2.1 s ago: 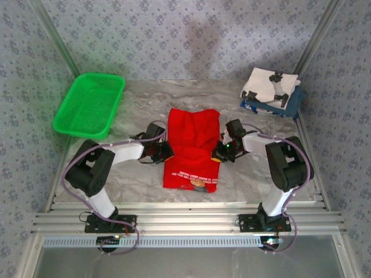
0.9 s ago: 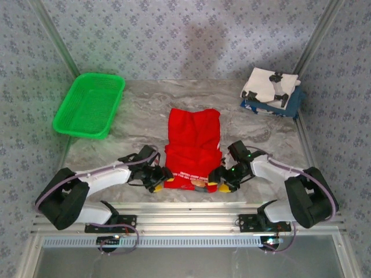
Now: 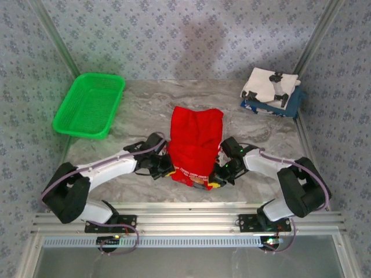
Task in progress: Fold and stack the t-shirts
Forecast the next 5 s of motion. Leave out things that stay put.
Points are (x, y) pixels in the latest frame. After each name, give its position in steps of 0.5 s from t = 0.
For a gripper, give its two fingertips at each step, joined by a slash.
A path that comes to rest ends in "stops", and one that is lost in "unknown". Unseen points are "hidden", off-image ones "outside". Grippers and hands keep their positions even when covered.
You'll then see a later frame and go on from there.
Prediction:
red t-shirt with teddy bear print: (195, 147) (196, 132) (196, 126) (196, 123) (196, 121) stops
robot's left gripper: (173, 172)/(173, 172) (172, 141)/(173, 141) (176, 120)/(176, 120) (178, 110)/(178, 109) (183, 96)/(189, 88) (176, 94)/(184, 86) (177, 111)/(185, 104) (152, 105)/(167, 98) (118, 98)/(138, 92) (103, 107)/(124, 100) (102, 112)/(123, 104)
robot's right gripper: (209, 185)/(209, 185) (210, 153)/(211, 153) (213, 130)/(213, 130) (214, 121)/(215, 122) (220, 109)/(224, 116) (213, 106)/(214, 107) (215, 101)/(218, 106) (219, 100)/(229, 108) (215, 118)/(226, 124) (208, 119)/(218, 121) (211, 123)/(223, 124)

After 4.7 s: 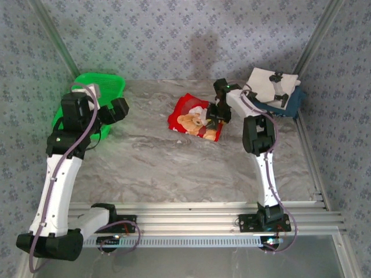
red t-shirt with teddy bear print: (197, 118) (198, 120) (199, 120) (221, 103) (236, 85) (251, 79) (268, 81) (272, 84) (272, 86) stops
robot's left gripper: (102, 110)/(123, 103) (102, 113)/(123, 105) (101, 115)/(122, 107) (102, 110)/(123, 102) (103, 108)/(124, 101) (104, 108)/(125, 101) (105, 108)/(126, 101) (107, 111)/(127, 104) (108, 114)/(128, 107) (100, 145)/(120, 140) (106, 140)/(125, 137)
robot's right gripper: (210, 120)/(221, 122) (212, 124)/(222, 125) (217, 123)/(218, 123) (229, 94)/(230, 93) (240, 72)/(242, 71) (265, 64)/(267, 64) (286, 74)/(288, 74) (291, 79)/(313, 80) (260, 112)/(283, 115) (258, 150)/(278, 156) (250, 134)/(270, 137)

